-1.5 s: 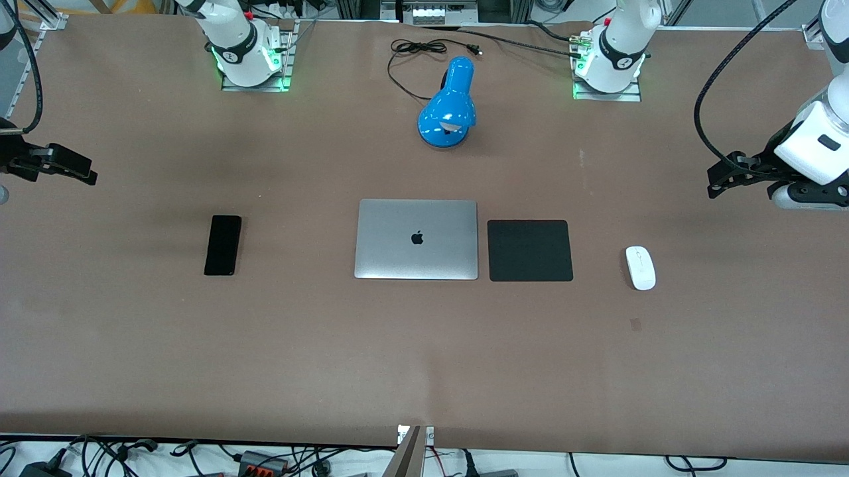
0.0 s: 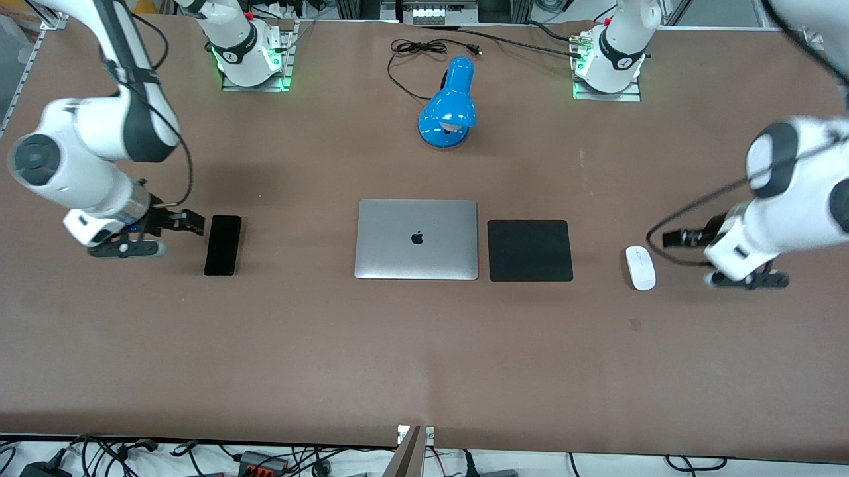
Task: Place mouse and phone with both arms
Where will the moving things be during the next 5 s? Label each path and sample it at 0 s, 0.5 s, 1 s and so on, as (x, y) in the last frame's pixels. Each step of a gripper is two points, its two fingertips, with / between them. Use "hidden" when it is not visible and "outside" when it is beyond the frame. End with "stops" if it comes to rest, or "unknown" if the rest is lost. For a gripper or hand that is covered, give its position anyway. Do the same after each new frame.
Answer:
black smartphone: (223, 245) (223, 245) (223, 245) (223, 245) (223, 245) (230, 247) (262, 249) (305, 249) (321, 249) stops
white computer mouse: (641, 268) (641, 268) (641, 268) (641, 268) (654, 266) (598, 249) (535, 245) stops
robot's left gripper: (665, 245)/(707, 245) (632, 276)/(667, 275) (623, 270)/(655, 270) (628, 276)/(650, 276) (641, 274)/(665, 274) (574, 256)/(600, 258) (524, 254)/(546, 256) (520, 252)/(546, 254) (547, 252)/(585, 253) (631, 227)/(680, 230) (679, 191)/(731, 195)
robot's right gripper: (162, 233)/(200, 232) (190, 238)/(225, 236) (207, 241)/(240, 242) (210, 237)/(241, 241) (213, 236)/(243, 238) (215, 238)/(241, 239) (255, 239)/(283, 237) (305, 237)/(332, 238) (308, 240)/(340, 241) (230, 250)/(266, 258) (94, 207)/(140, 216)

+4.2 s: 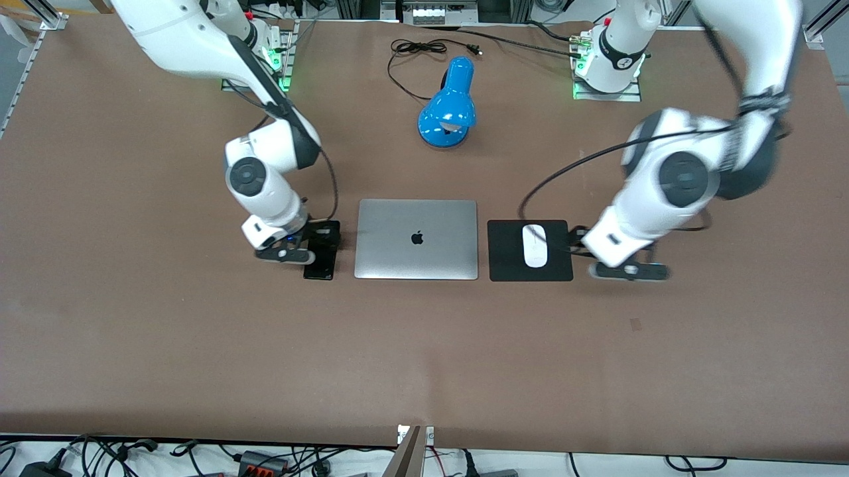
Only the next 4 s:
robot's left gripper: (579, 246)/(622, 248) (652, 209)/(705, 212) (694, 179)/(748, 182) (707, 173)/(760, 175) (709, 178)/(762, 180) (706, 177)/(759, 180) stops
robot's right gripper: (298, 244)/(331, 247) (177, 240)/(216, 249) (68, 189)/(115, 200) (43, 177)/(96, 182) (35, 171)/(88, 176) stops

